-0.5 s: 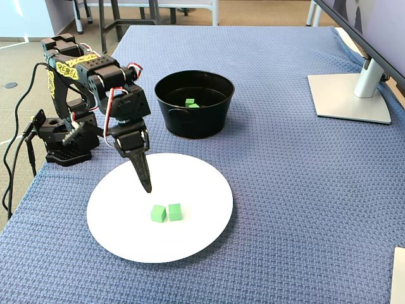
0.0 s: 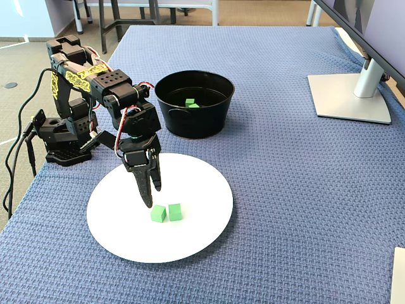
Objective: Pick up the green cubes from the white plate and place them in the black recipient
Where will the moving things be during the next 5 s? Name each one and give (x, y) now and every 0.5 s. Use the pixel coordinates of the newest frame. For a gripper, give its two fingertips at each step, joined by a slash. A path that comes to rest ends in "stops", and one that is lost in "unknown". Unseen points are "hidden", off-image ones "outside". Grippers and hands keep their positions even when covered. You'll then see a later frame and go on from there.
green cube: (158, 213) (159, 213) (159, 213) (158, 211) (157, 208) (157, 167) (187, 104) (196, 105) hidden hidden hidden
gripper: (161, 193)/(155, 204) (161, 198)/(156, 210) (163, 204)/(157, 217) (162, 210)/(155, 222) (162, 210)/(161, 211) (155, 168)/(154, 170) (185, 97)/(186, 97) (198, 93)/(206, 92) (200, 90)/(216, 83) (181, 159)/(196, 152) (174, 197)/(188, 192)

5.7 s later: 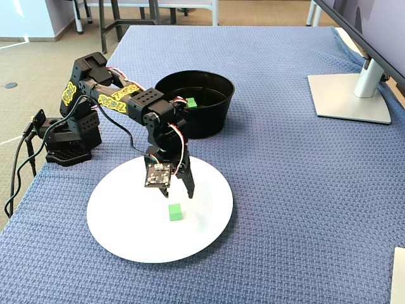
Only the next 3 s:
green cube: (175, 212) (175, 212) (173, 197) (182, 125) (196, 90) (200, 109) (200, 109)
gripper: (171, 199)/(184, 199) (166, 211)/(177, 211) (169, 214)/(171, 214) (181, 113)/(183, 112) (194, 89)/(196, 89) (183, 97)/(210, 84) (164, 105)/(178, 95)

